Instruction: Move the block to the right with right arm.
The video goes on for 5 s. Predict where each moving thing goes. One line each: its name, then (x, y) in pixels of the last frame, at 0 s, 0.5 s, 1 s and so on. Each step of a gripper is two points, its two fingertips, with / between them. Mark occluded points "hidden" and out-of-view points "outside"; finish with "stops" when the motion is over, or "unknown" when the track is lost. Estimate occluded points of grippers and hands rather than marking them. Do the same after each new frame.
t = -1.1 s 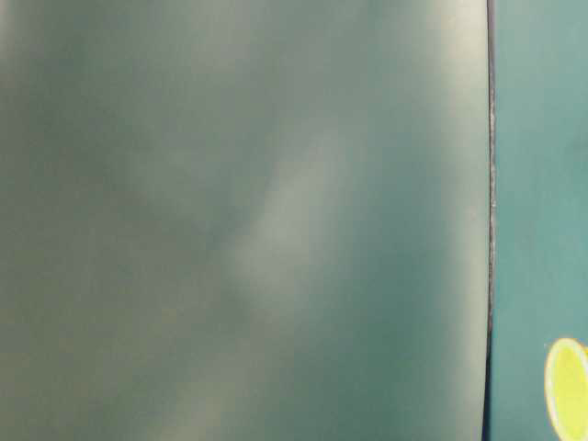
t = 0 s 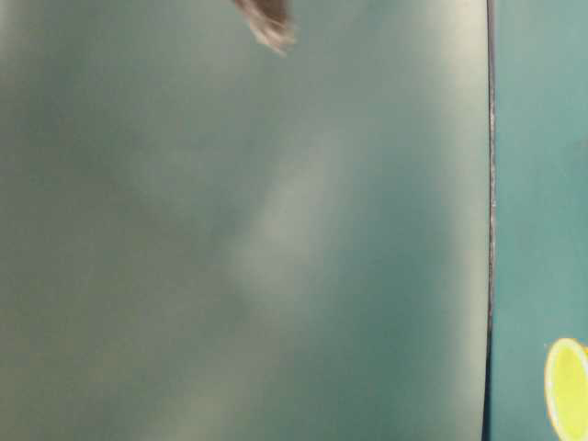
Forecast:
black robot gripper: (282, 52)/(293, 40) (449, 97)/(474, 80) outside outside outside outside outside outside outside outside outside

